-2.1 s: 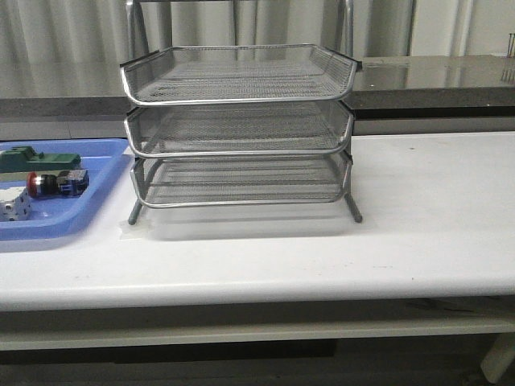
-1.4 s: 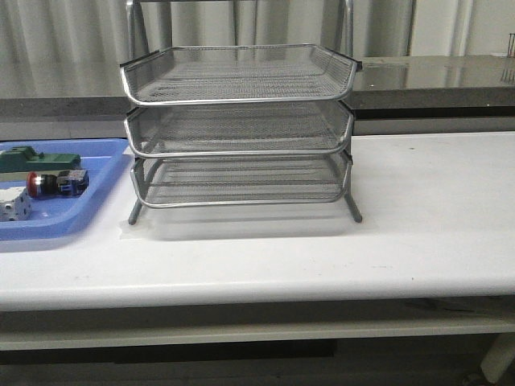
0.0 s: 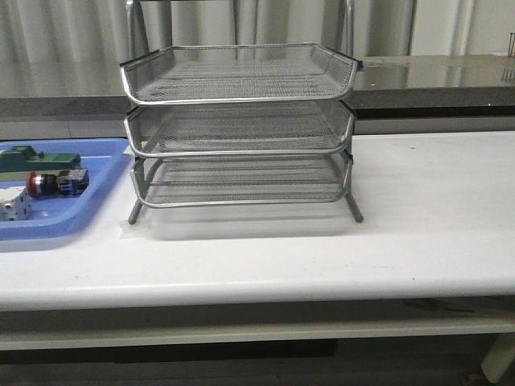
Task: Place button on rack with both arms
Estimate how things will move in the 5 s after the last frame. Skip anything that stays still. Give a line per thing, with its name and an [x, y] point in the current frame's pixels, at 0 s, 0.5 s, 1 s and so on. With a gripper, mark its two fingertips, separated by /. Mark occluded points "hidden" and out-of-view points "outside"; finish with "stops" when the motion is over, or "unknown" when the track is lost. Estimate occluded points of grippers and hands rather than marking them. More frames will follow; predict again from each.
middle wire mesh tray: [239, 127] [239, 127] [239, 127] [239, 127] [239, 127] [239, 127] [239, 127] [238, 129] [236, 133] [235, 137] [233, 143]
robot's right gripper: outside [507, 104]/[507, 105] [459, 114]/[482, 138] [381, 134]/[395, 158] [342, 139]/[353, 162] [323, 138]/[333, 159] [321, 141]/[327, 154] [320, 143]/[324, 151] [320, 153]/[324, 162] [321, 166]/[325, 175] [334, 193]/[338, 204]

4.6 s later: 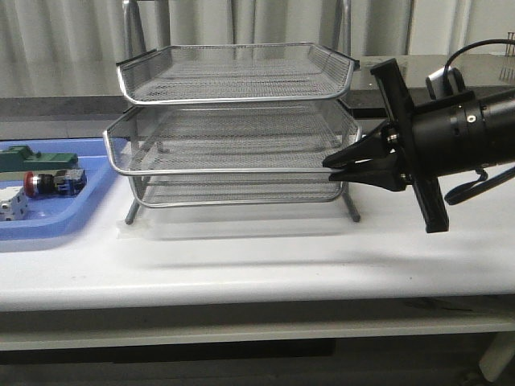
middle wire mesh tray: [234, 138] [233, 144] [232, 151] [232, 158] stops
robot's right gripper: [323, 170]/[327, 179] [336, 199]/[341, 211] [346, 199]/[353, 214] [344, 163]/[363, 202] [352, 194]/[377, 232] [447, 198]/[484, 220] outside outside outside outside outside

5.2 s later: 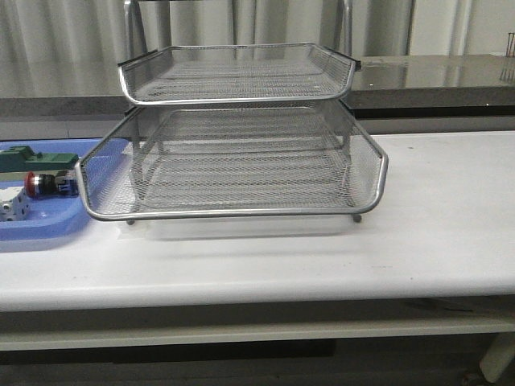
red-capped push button: [57, 183] [57, 183] [57, 183] [57, 183] [57, 183] [57, 183] [57, 183] [57, 183] [57, 183] [55, 164] [40, 92]
robot's left gripper: outside outside outside outside outside/[10, 76] [20, 101]/[46, 121] [42, 153]/[63, 173] [53, 169]/[72, 190] [54, 177]/[72, 197] [58, 167]/[66, 177] [40, 99]/[50, 108]

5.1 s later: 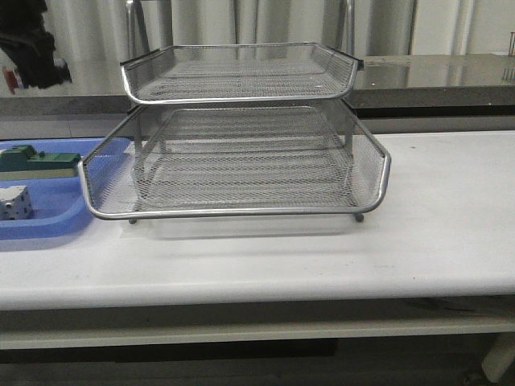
red-capped push button: [37, 76] [78, 44] [119, 13] [154, 29] [184, 76] [215, 124] [227, 168] stops
robot's left gripper: [33, 76]/[45, 85] outside outside [223, 33]/[234, 41] [238, 138]/[248, 149] [238, 142]/[248, 154] [237, 139]/[251, 156] [240, 114]/[256, 130] [212, 28]/[235, 40] outside outside

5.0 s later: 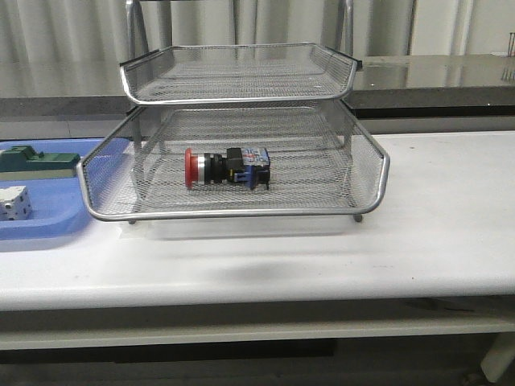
middle wire mesh tray: [233, 161] [233, 161] [233, 161] [233, 161] [233, 161] [233, 161] [233, 161] [233, 161] [233, 161] [235, 153] [237, 144]
red-capped push button: [227, 168] [227, 168] [227, 168] [227, 168] [227, 168] [227, 168] [227, 168] [227, 168] [227, 168] [229, 158] [232, 145]
robot's right gripper: outside outside outside outside outside outside outside [455, 167]/[455, 167] [335, 250]/[335, 250] [300, 263]/[300, 263] [254, 224]/[254, 224]

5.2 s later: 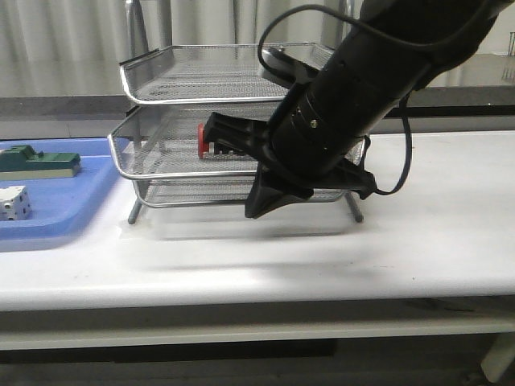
middle wire mesh tray: [237, 140] [238, 133] [239, 127] stops
red-capped push button: [233, 140] [233, 133] [234, 127] stops
robot's right gripper: [250, 211]/[250, 211] [279, 174]/[279, 174] [283, 184]/[283, 184] [310, 146]/[310, 146] [389, 105]/[389, 105] [485, 25]/[485, 25] [509, 26]/[509, 26] outside outside outside outside

